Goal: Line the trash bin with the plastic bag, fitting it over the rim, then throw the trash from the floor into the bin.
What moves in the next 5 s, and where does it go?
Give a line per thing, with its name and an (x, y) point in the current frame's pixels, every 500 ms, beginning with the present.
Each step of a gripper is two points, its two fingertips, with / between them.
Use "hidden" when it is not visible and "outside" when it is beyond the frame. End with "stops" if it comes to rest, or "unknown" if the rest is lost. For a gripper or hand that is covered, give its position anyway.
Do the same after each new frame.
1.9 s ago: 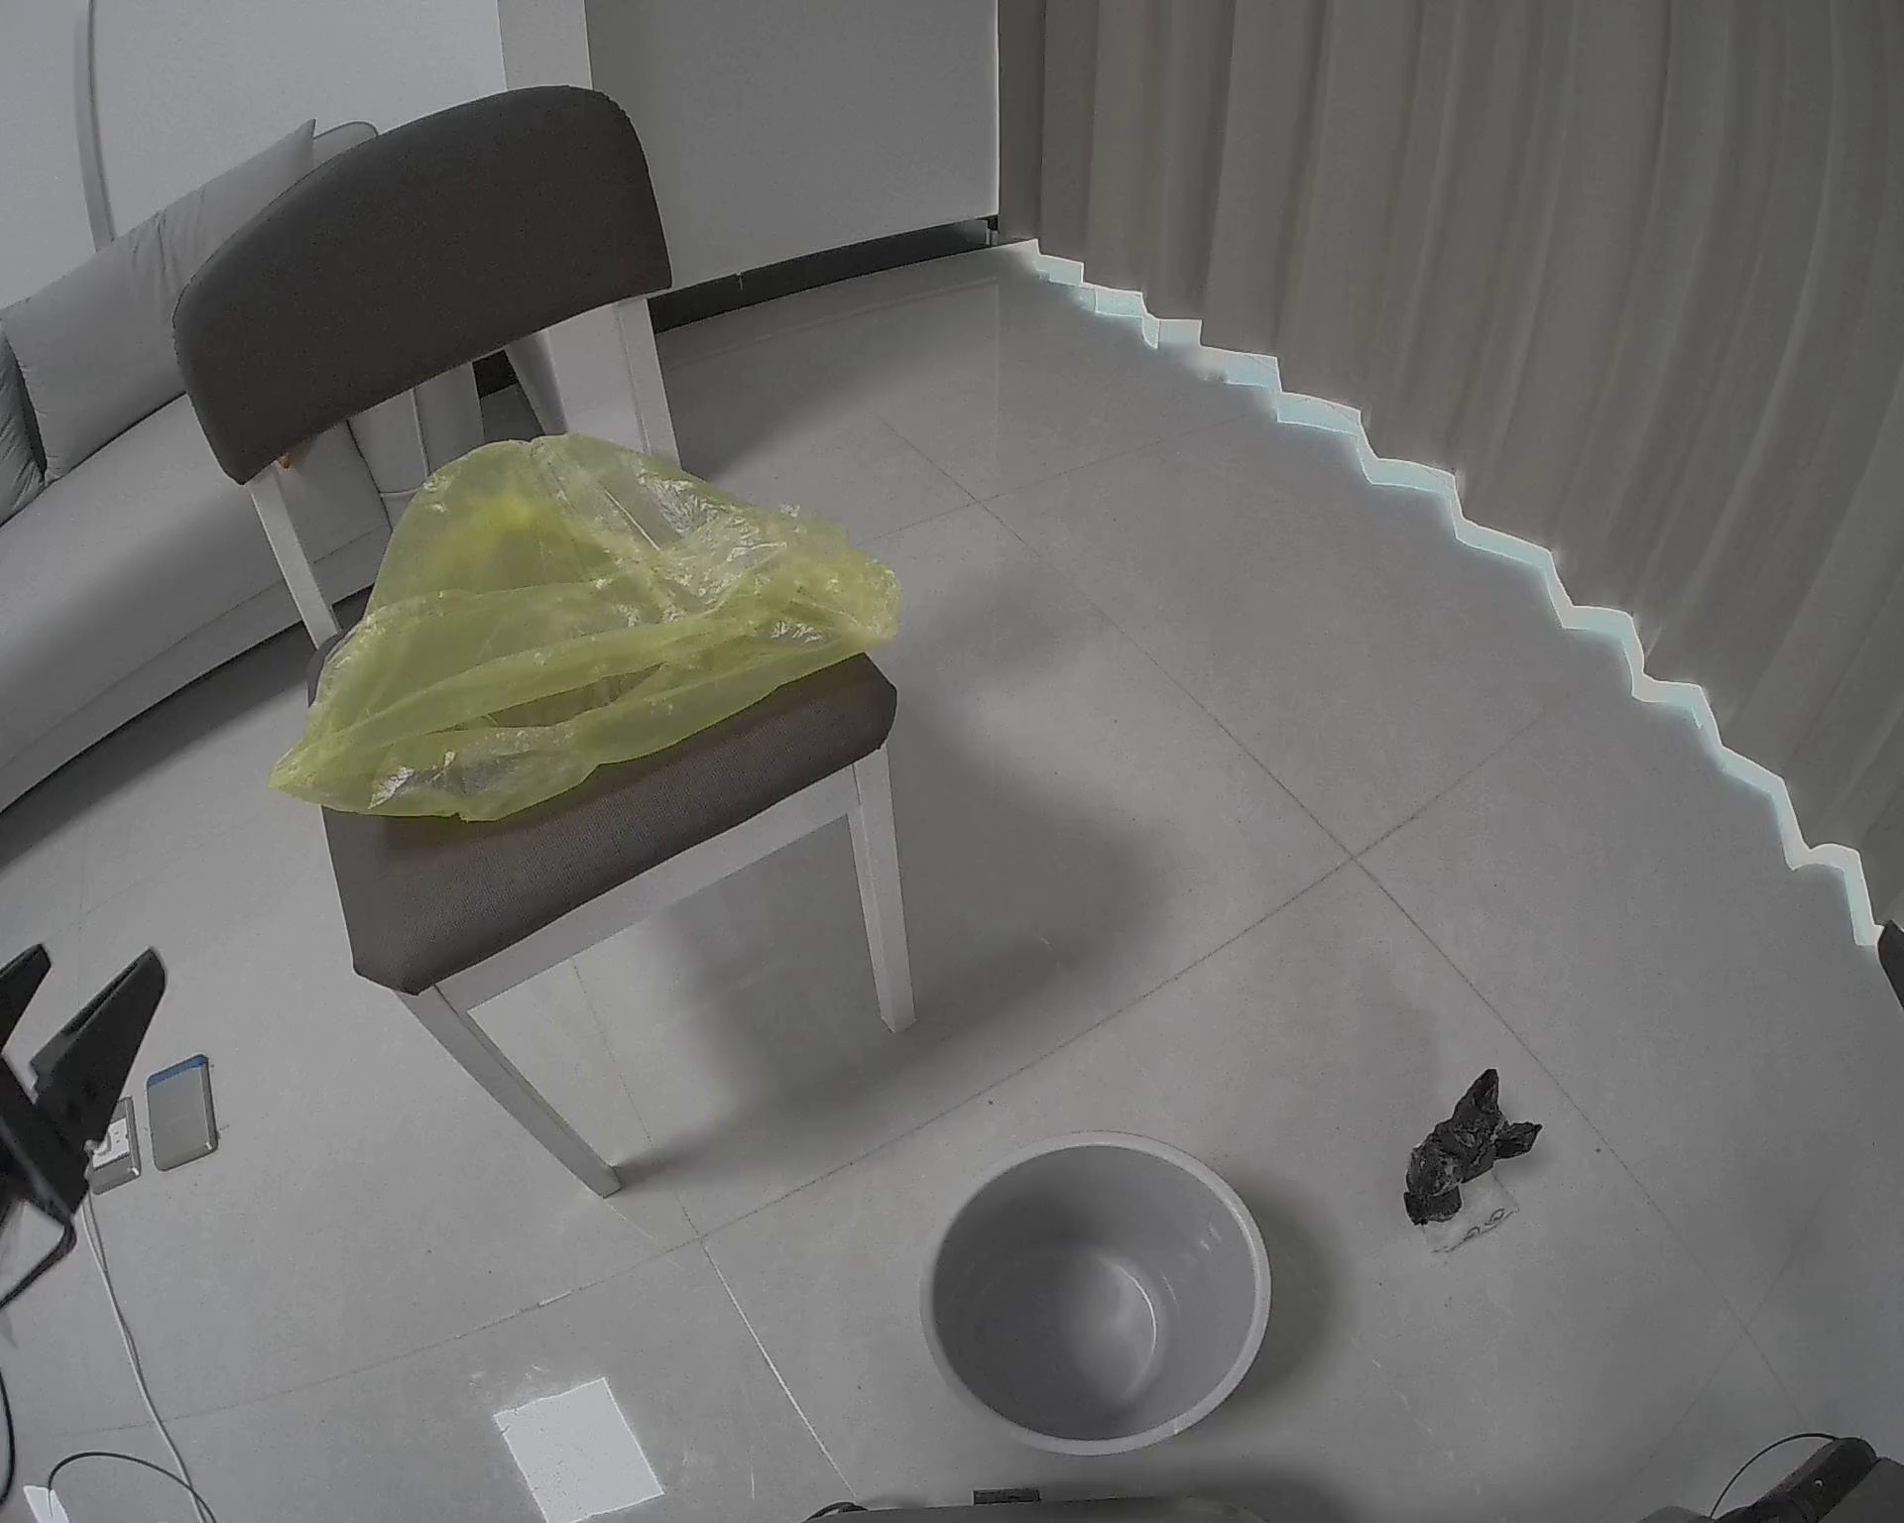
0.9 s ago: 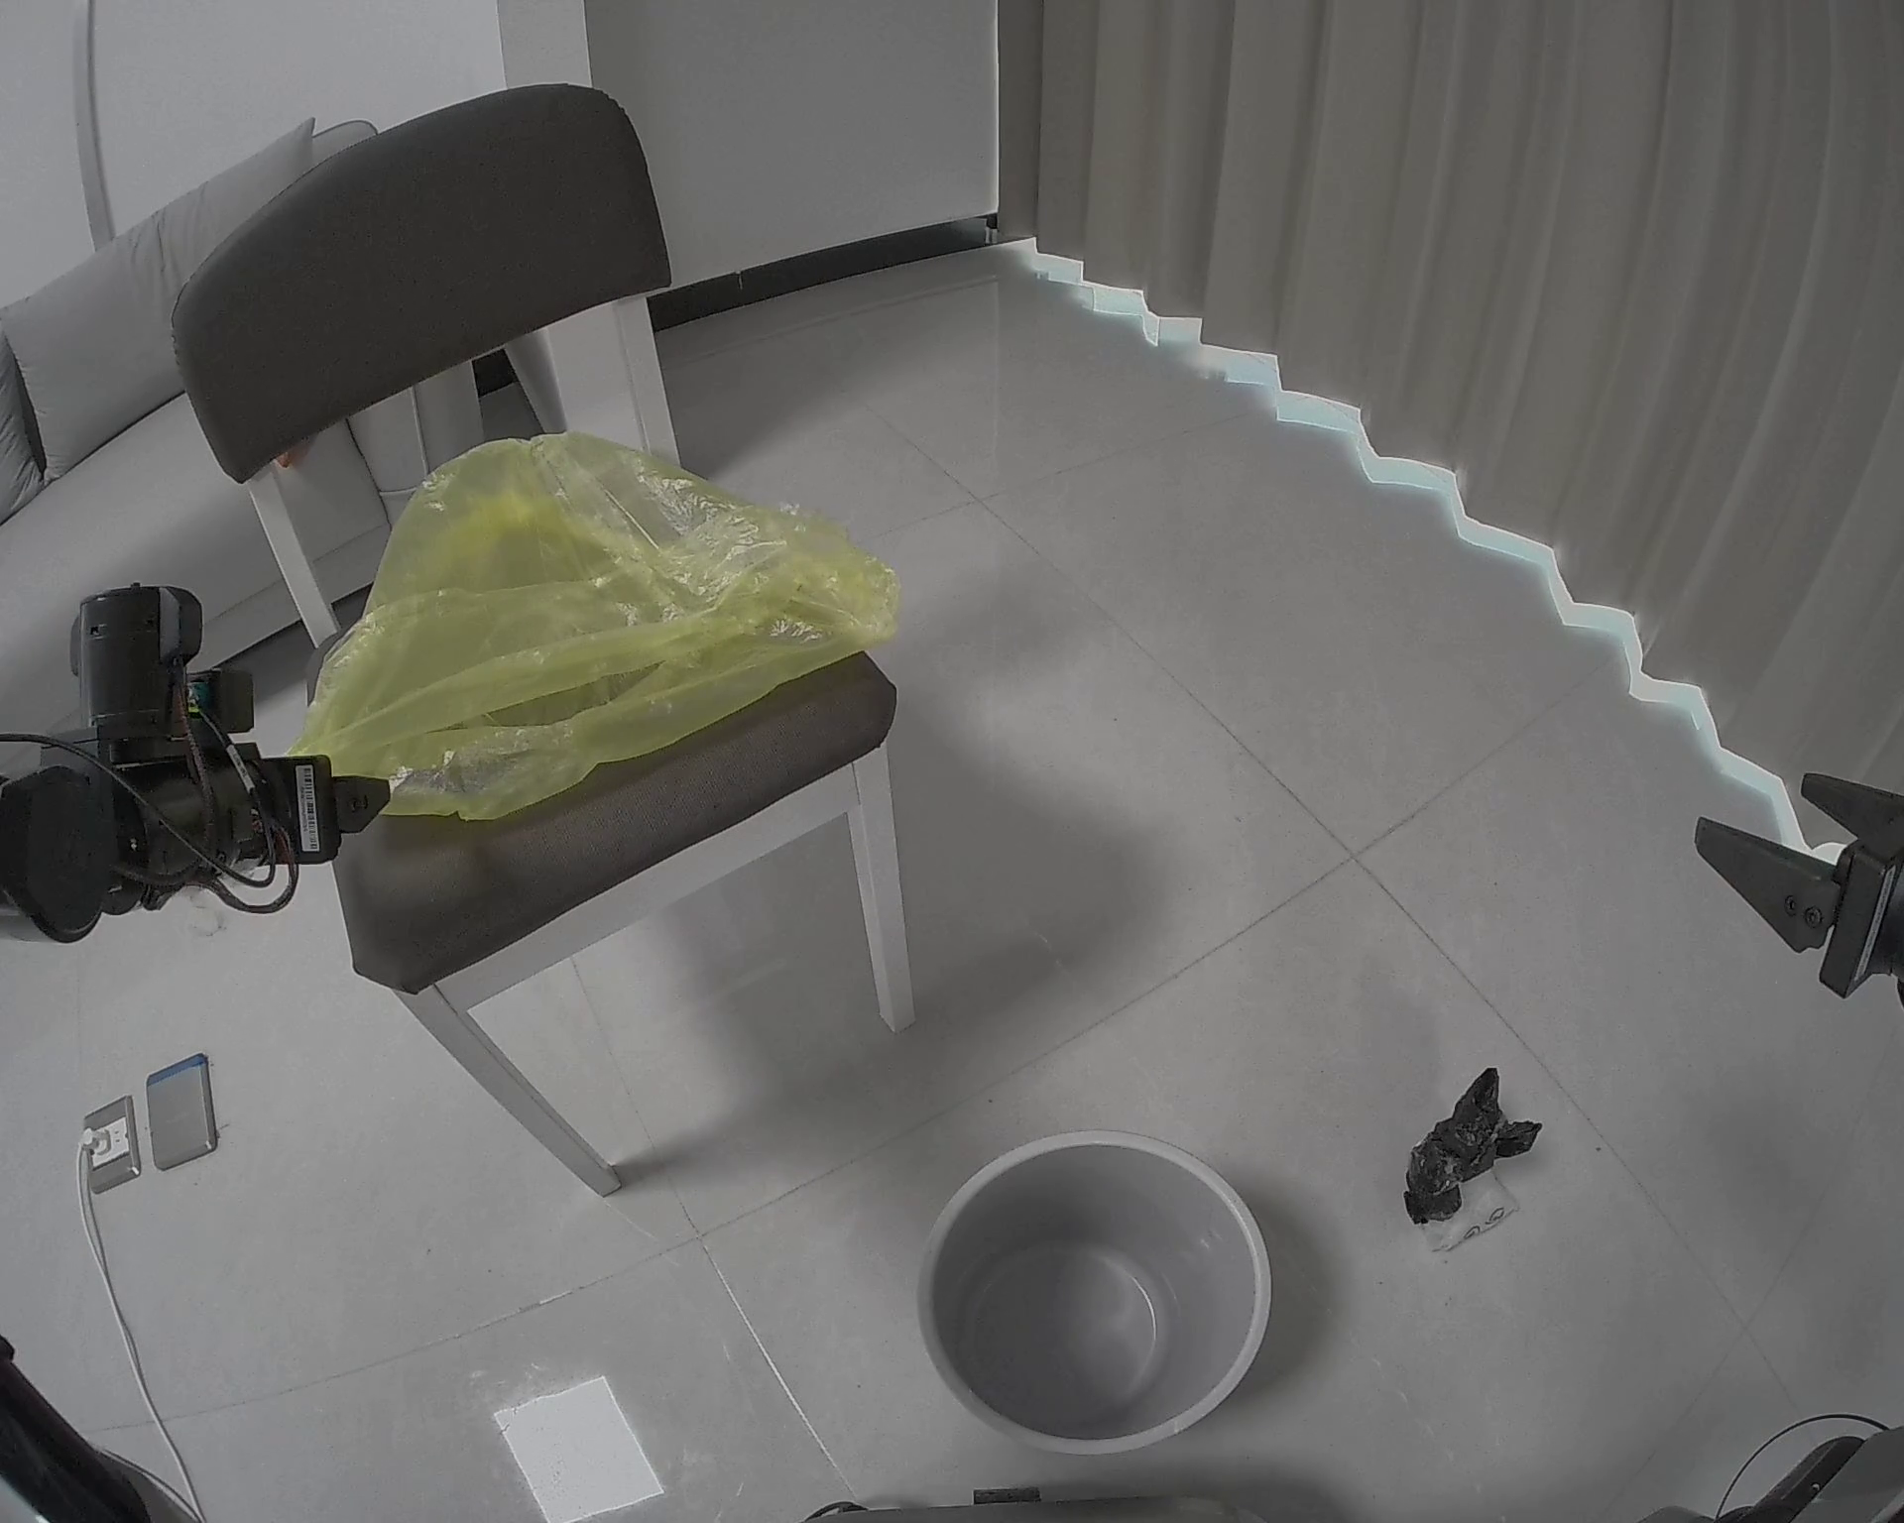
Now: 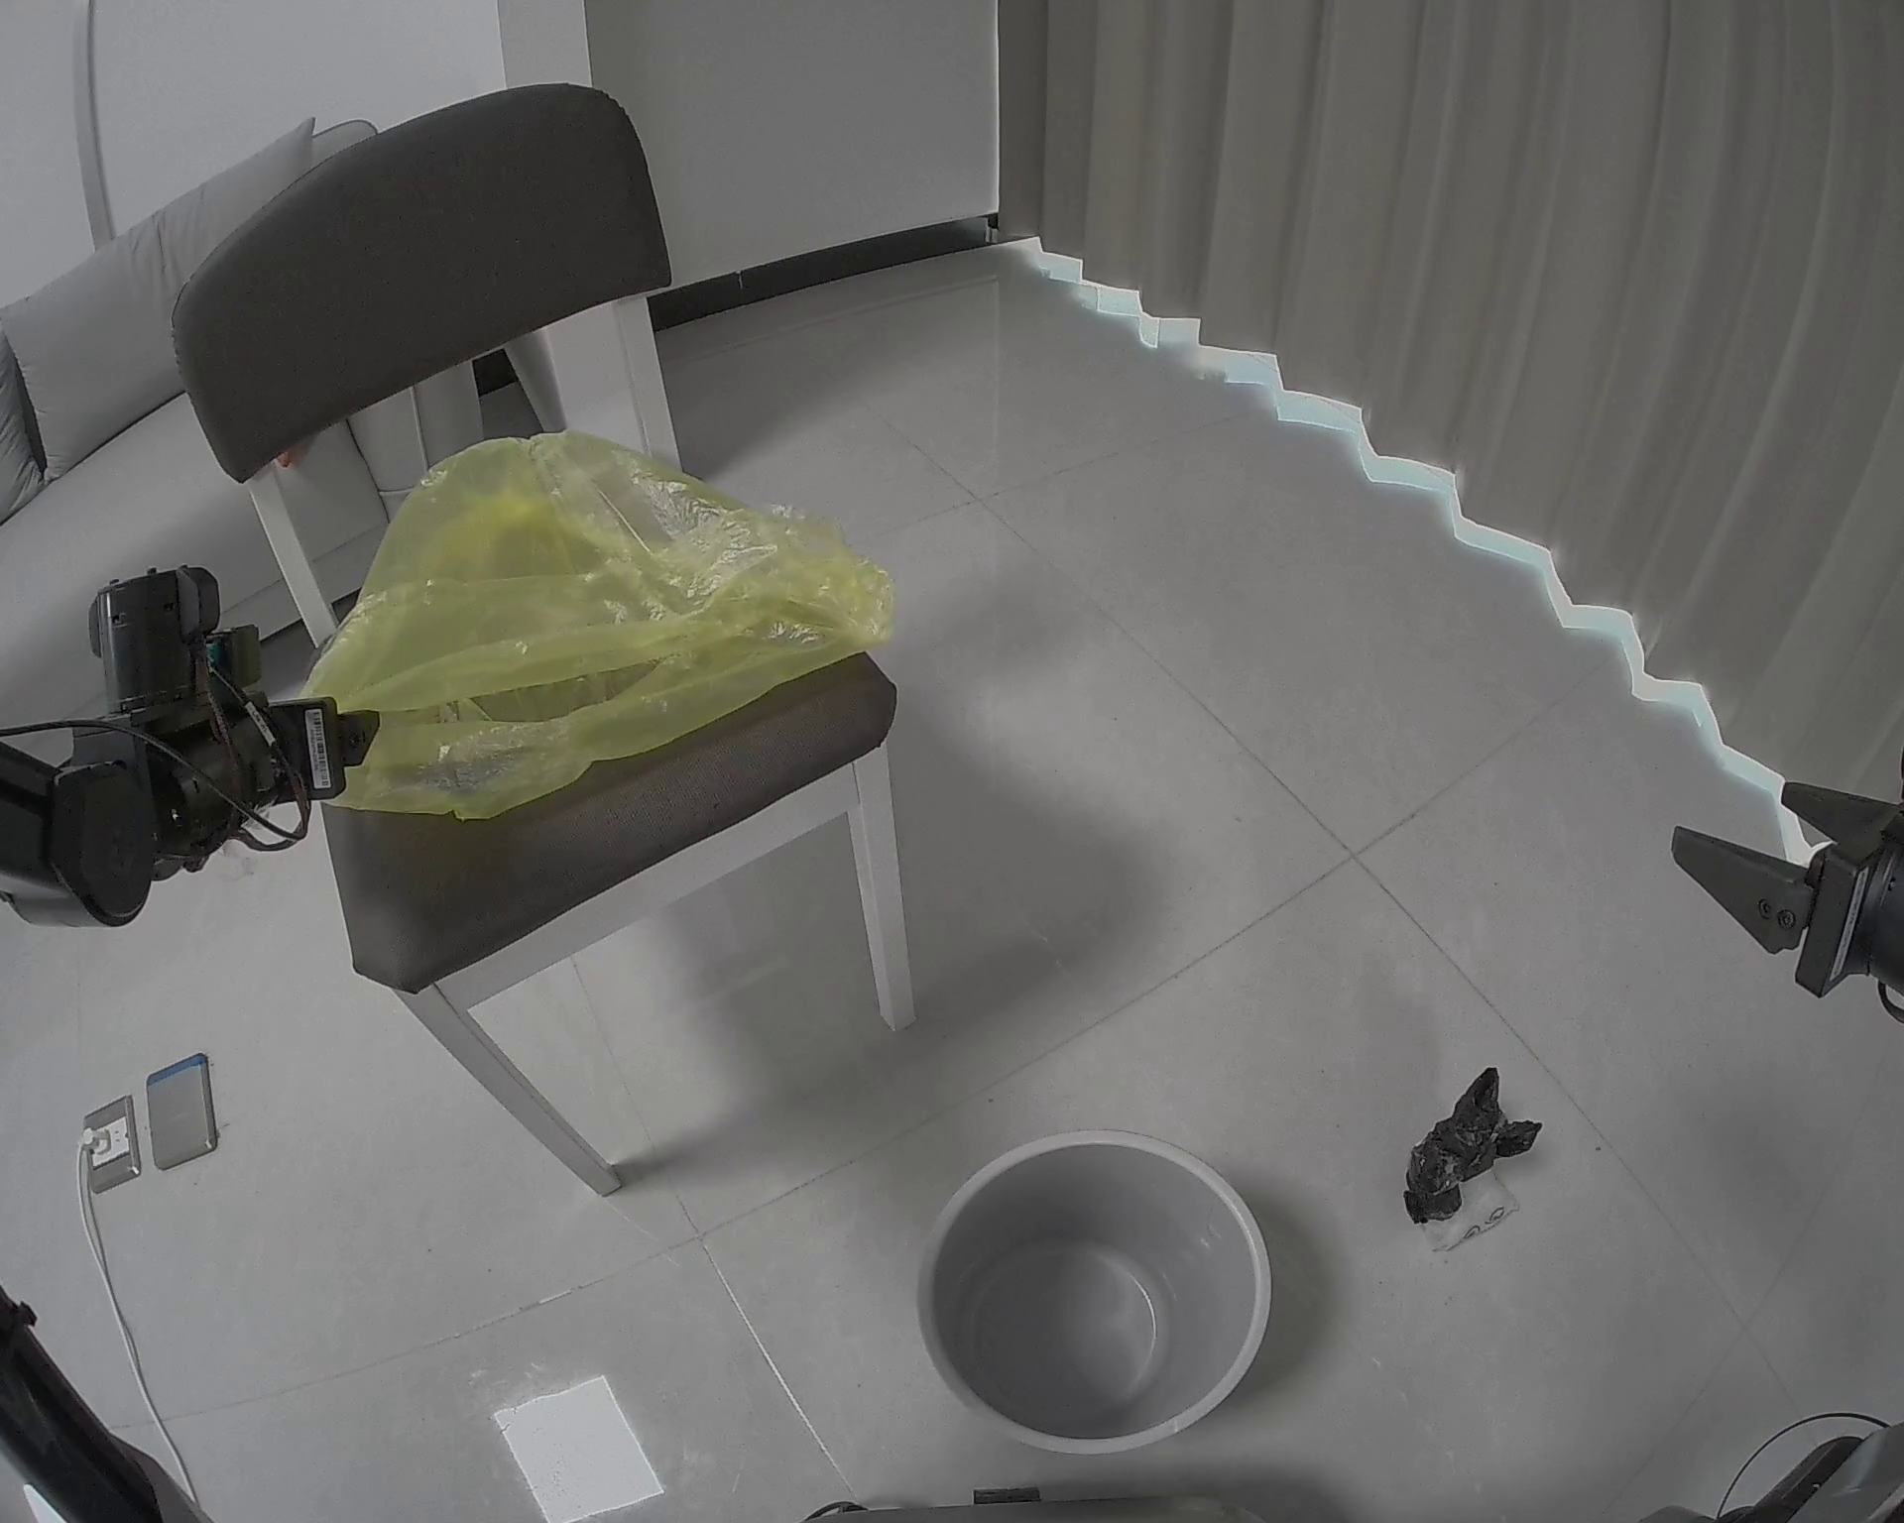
yellow plastic bag: (577, 625) (571, 628) (623, 618) (800, 773) (1013, 817) (1094, 806) (1074, 799) (1023, 763) (1002, 725) (1030, 738) (1032, 775)
robot's left gripper: (259, 737)/(371, 729) (320, 711)/(326, 710) (493, 538)/(500, 541) (768, 433)/(775, 440) (966, 564)/(974, 574) (987, 568)/(995, 579) (946, 500)/(954, 510) (931, 450)/(939, 459) (959, 413)/(967, 422) (1004, 446)/(1012, 456) (955, 504)/(962, 513)
robot's right gripper: (1683, 831)/(1787, 793) (1672, 842)/(1777, 801) (1620, 812)/(1723, 759) (1519, 702)/(1626, 663) (1448, 627)/(1556, 613) (1427, 694)/(1535, 682) (1517, 792)/(1619, 762) (1499, 876)/(1595, 831) (1435, 904)/(1534, 862) (1373, 857)/(1476, 825) (1464, 802)/(1562, 779)

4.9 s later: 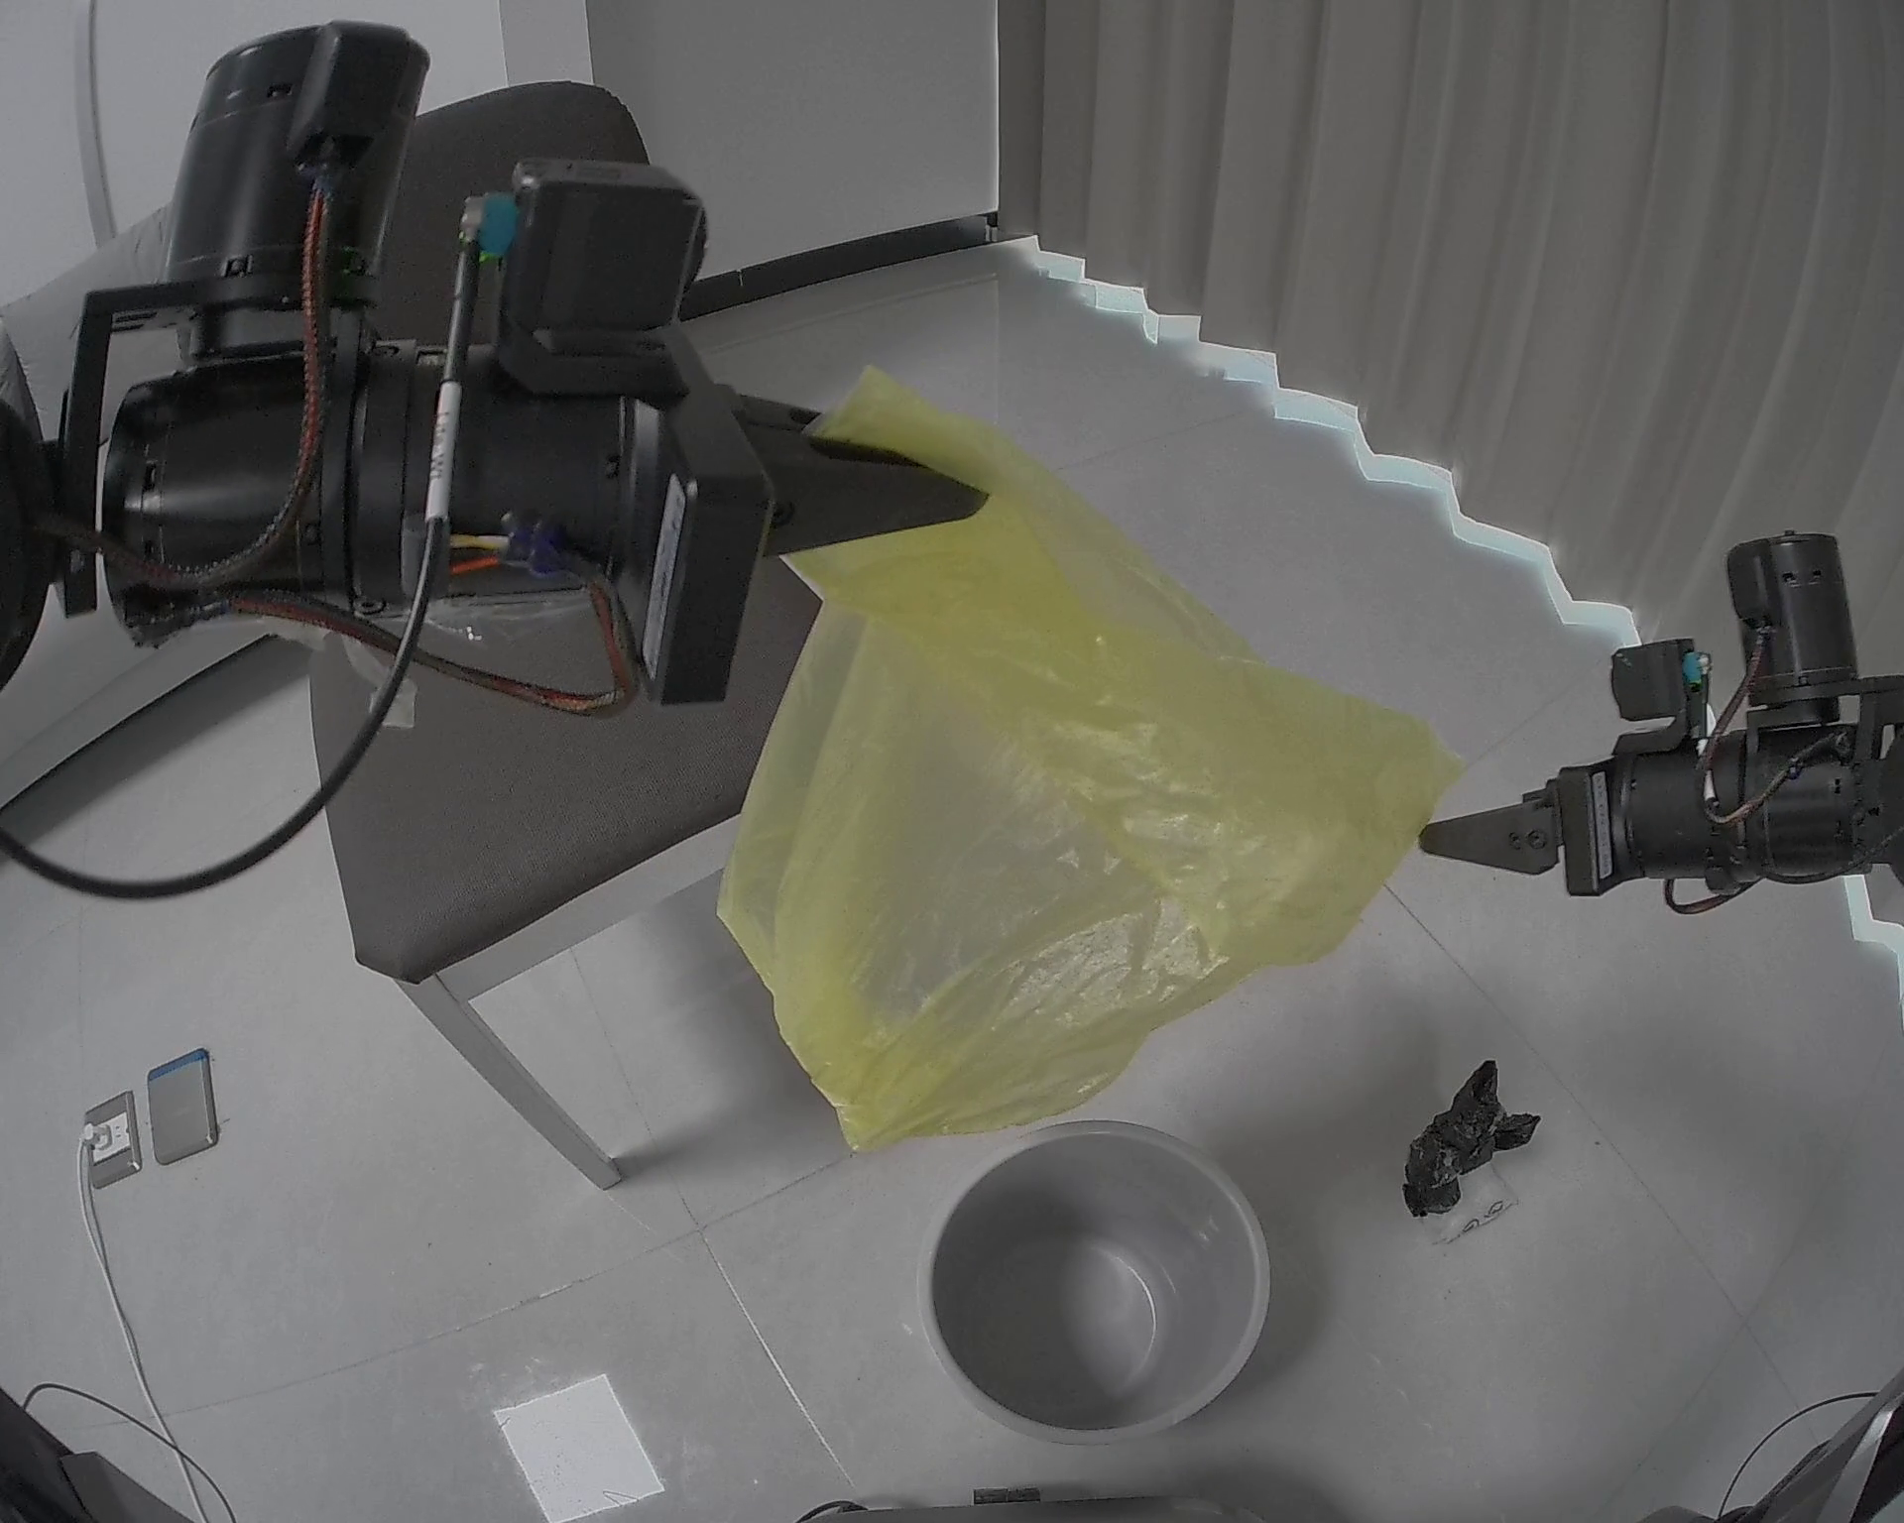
yellow plastic bag: (1032, 773) (1032, 782) (1023, 758) (1040, 768) (1049, 783) (1028, 816) (1026, 870) (1098, 1013) (1182, 1129) (1173, 1208) (1164, 1286)
robot's left gripper: (967, 492)/(975, 501) (960, 510)/(968, 519) (963, 482)/(971, 491) (995, 448)/(1003, 458) (970, 478)/(978, 487) (672, 437)/(680, 440) (605, 710)/(614, 711) (736, 864)/(745, 866) (886, 1007)/(894, 1009) (892, 1138)/(899, 1141) (851, 1225)/(858, 1228)
robot's right gripper: (1427, 831)/(1528, 803) (1497, 710)/(1587, 704) (1413, 825)/(1506, 812) (1351, 877)/(1444, 864) (1411, 889)/(1415, 888) (1441, 827)/(1447, 826) (1401, 901)/(1407, 899) (1461, 999)/(1467, 996) (1475, 1114)/(1480, 1110) (1439, 1187)/(1444, 1184) (1450, 1271)/(1455, 1267)

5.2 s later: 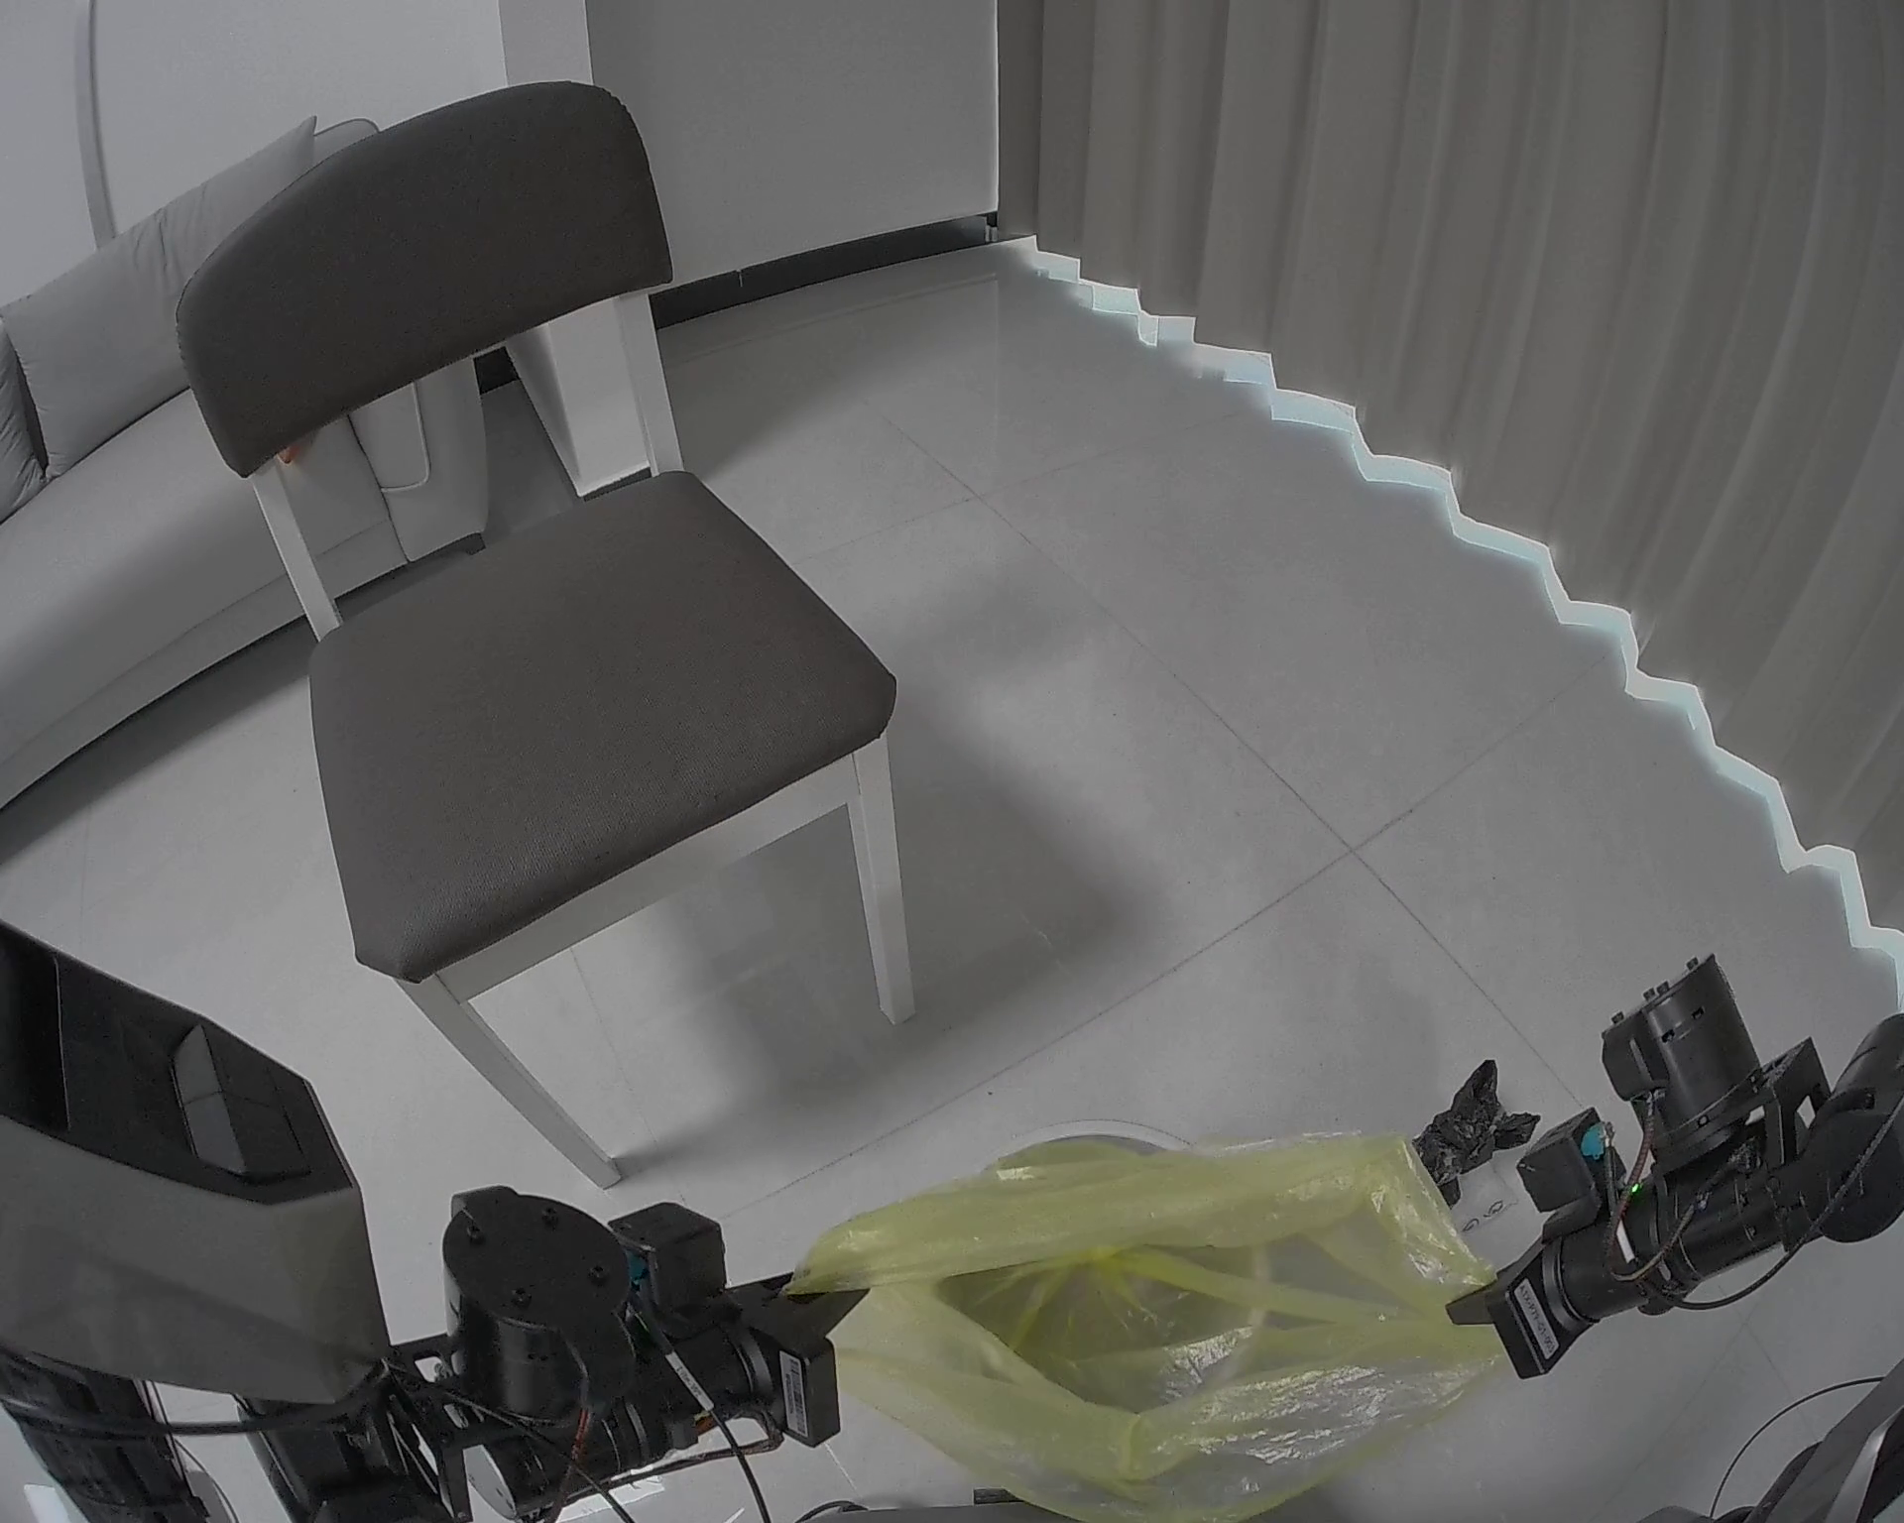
yellow plastic bag: (1163, 1318) (1154, 1306) (1098, 1202) (1115, 1249) (1108, 1265) stops
robot's left gripper: (858, 1276)/(866, 1279) (868, 1260)/(876, 1263) (824, 1132)/(831, 1134) (881, 1186)/(888, 1188) (847, 1225)/(854, 1227) (848, 1217)/(857, 1219) (782, 1220)/(915, 1256) (782, 1217)/(918, 1255) (781, 1208)/(917, 1244) (778, 1197)/(913, 1230) (772, 1196)/(902, 1224)
robot's right gripper: (1456, 1305)/(1461, 1300) (1410, 1264)/(1415, 1259) (1340, 1156)/(1345, 1153) (1348, 1217)/(1353, 1213) (1324, 1246)/(1329, 1243) (1281, 1243)/(1374, 1182) (1195, 1116)/(1298, 1052) (1168, 1139)/(1264, 1079) (1221, 1099)/(1225, 1096) (1242, 1065)/(1247, 1063) (1199, 1144)/(1263, 1105)

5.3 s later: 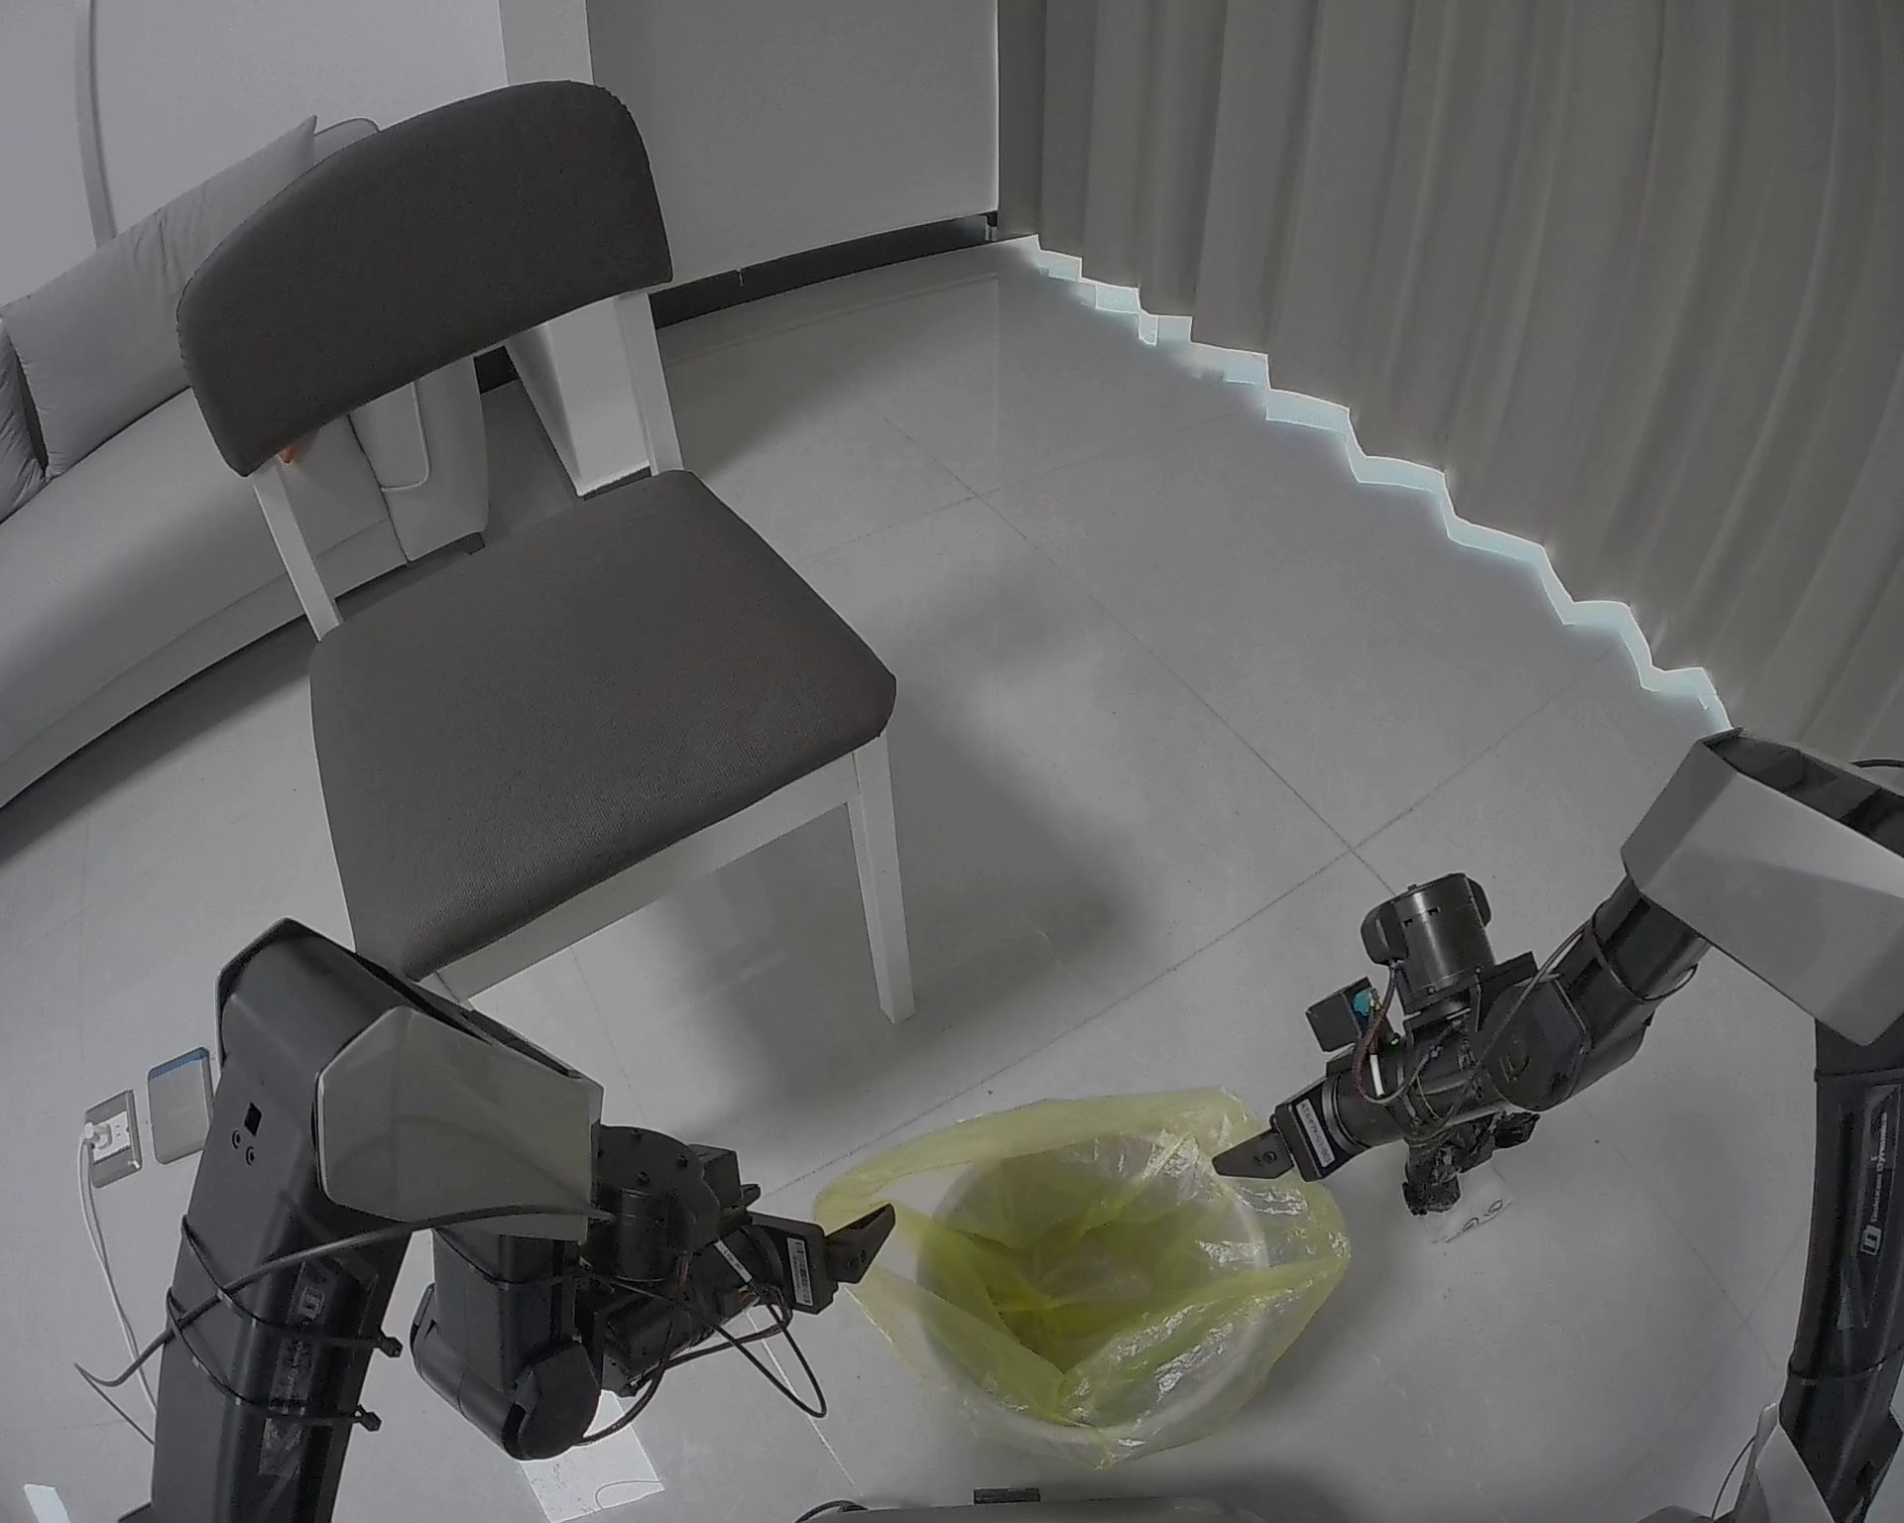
robot's left gripper: (762, 1195)/(889, 1219) (756, 1193)/(883, 1217) (776, 1186)/(874, 1204) (825, 1224)/(831, 1225) (844, 1201)/(851, 1202) (850, 1195)/(856, 1196) (839, 1195)/(848, 1197) (761, 1192)/(889, 1223) (742, 1187)/(872, 1218) (747, 1187)/(878, 1219) (754, 1168)/(886, 1203)
robot's right gripper: (1220, 1158)/(1318, 1100) (1277, 1265)/(1374, 1199) (1326, 1261)/(1330, 1258) (1351, 1236)/(1356, 1233) (1334, 1205)/(1338, 1200) (1325, 1218)/(1344, 1195) (1287, 1226)/(1374, 1129) (1193, 1298)/(1272, 1188) (1209, 1341)/(1276, 1229) (1266, 1326)/(1269, 1321) (1272, 1305)/(1275, 1300)

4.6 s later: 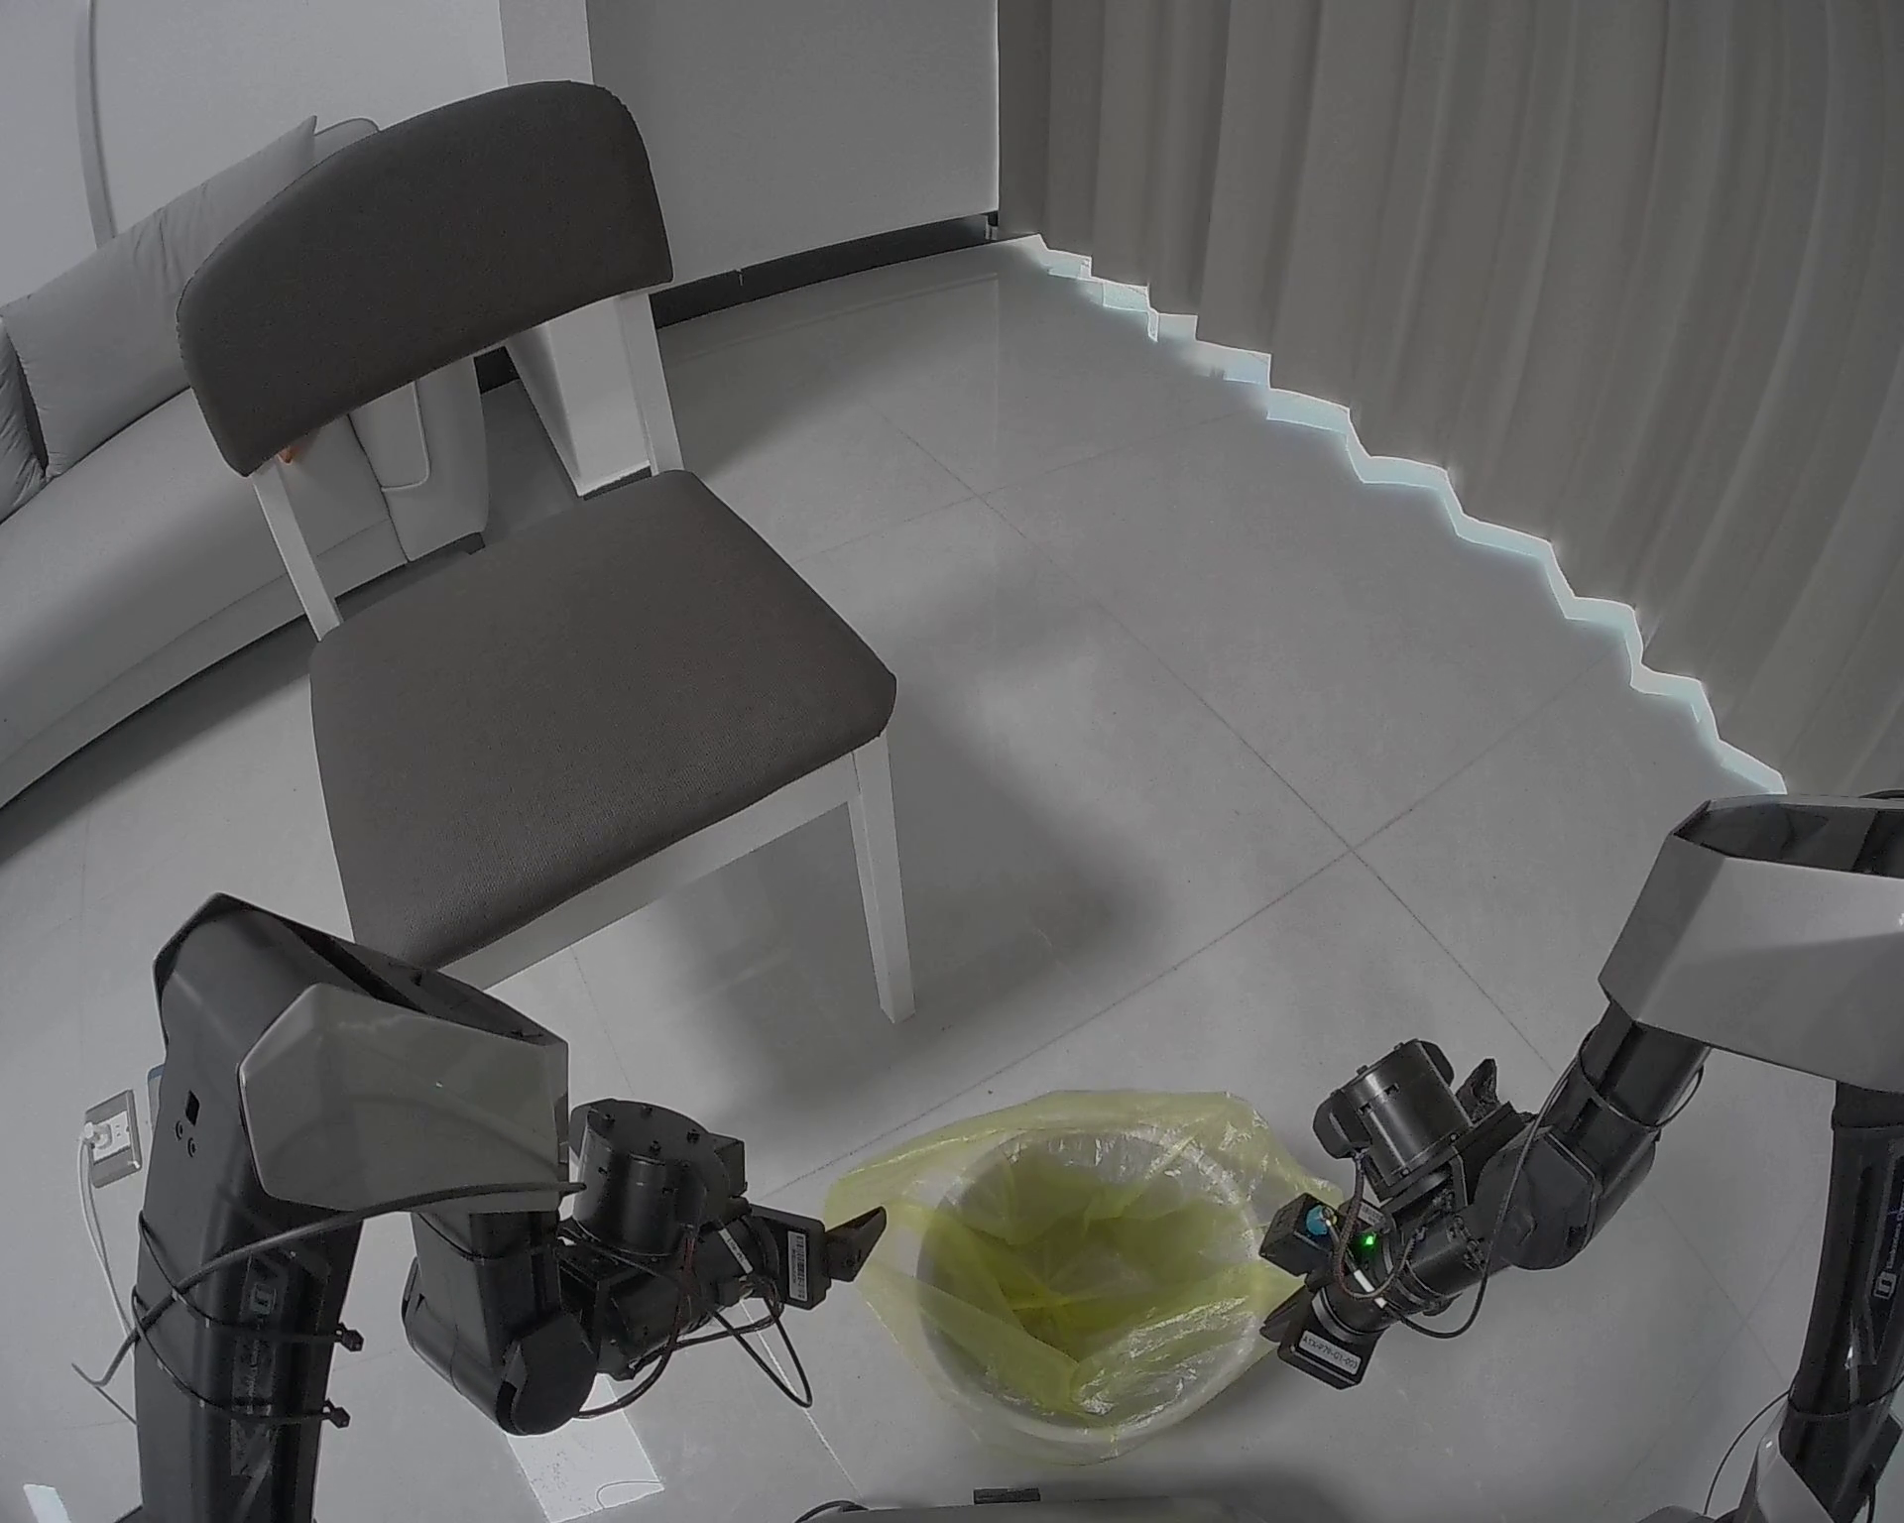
yellow plastic bag: (1092, 1261) (1079, 1255) (1028, 1218) (997, 1193) (1002, 1192) (1017, 1198) (1032, 1204) (1028, 1178) stops
robot's left gripper: (748, 1190)/(879, 1222) (760, 1183)/(891, 1222) (750, 1187)/(880, 1227) (771, 1170)/(899, 1212) (783, 1186)/(913, 1234) (776, 1160)/(905, 1203) (770, 1180)/(901, 1226) (763, 1143)/(895, 1184) (690, 1040)/(819, 1059) (667, 1021)/(796, 1036) (668, 1018)/(796, 1033)
robot's right gripper: (1270, 1328)/(1273, 1323) (1272, 1296)/(1275, 1291) (1258, 1258)/(1261, 1253) (1231, 1241)/(1235, 1236) (1237, 1242)/(1240, 1237) (1228, 1231)/(1232, 1226) (1222, 1233)/(1225, 1228) (1216, 1228)/(1220, 1223) (1174, 1197)/(1178, 1192) (1145, 1257)/(1207, 1157) (1151, 1269)/(1213, 1166)

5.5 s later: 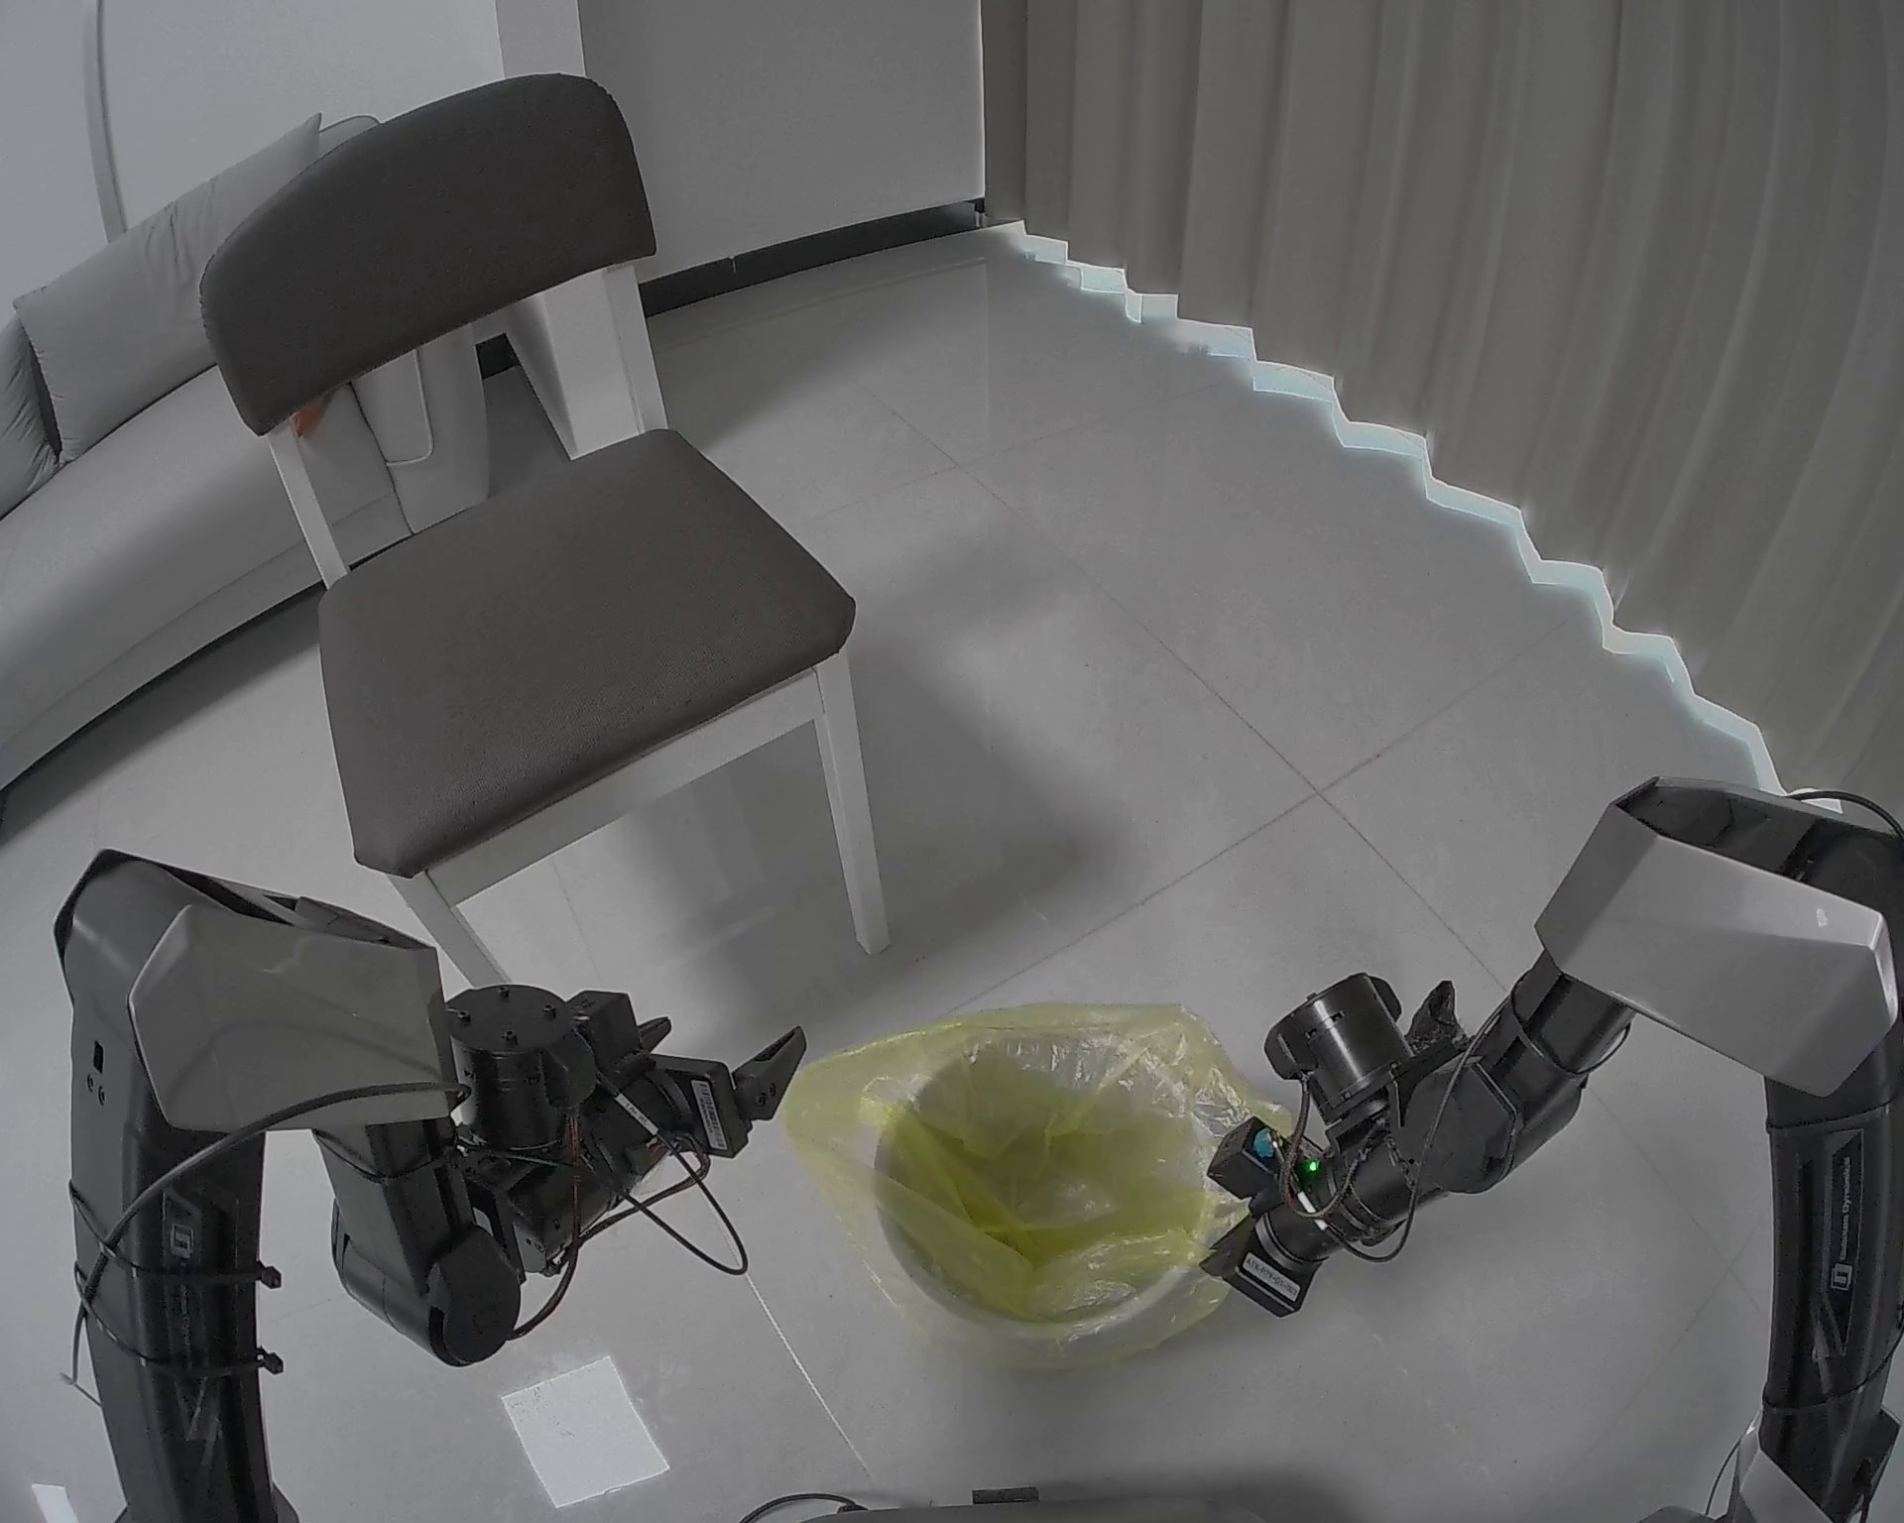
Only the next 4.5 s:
robot's left gripper: (672, 1030)/(800, 1044) (691, 1056)/(818, 1074) (711, 1090)/(835, 1111) (696, 1087)/(819, 1104) (696, 1085)/(817, 1100) (713, 1098)/(830, 1114) (716, 1085)/(829, 1096) (725, 1086)/(837, 1096) (761, 1068)/(874, 1081) (737, 1059)/(852, 1070)
robot's right gripper: (1208, 1262)/(1211, 1257) (1221, 1237)/(1223, 1232) (1227, 1254)/(1230, 1249) (1239, 1234)/(1242, 1229) (1219, 1310)/(1277, 1194) (1269, 1233)/(1348, 1139) (1271, 1197)/(1353, 1110) (1260, 1182)/(1339, 1095) (1254, 1185)/(1330, 1101) (1308, 1130)/(1387, 1055)

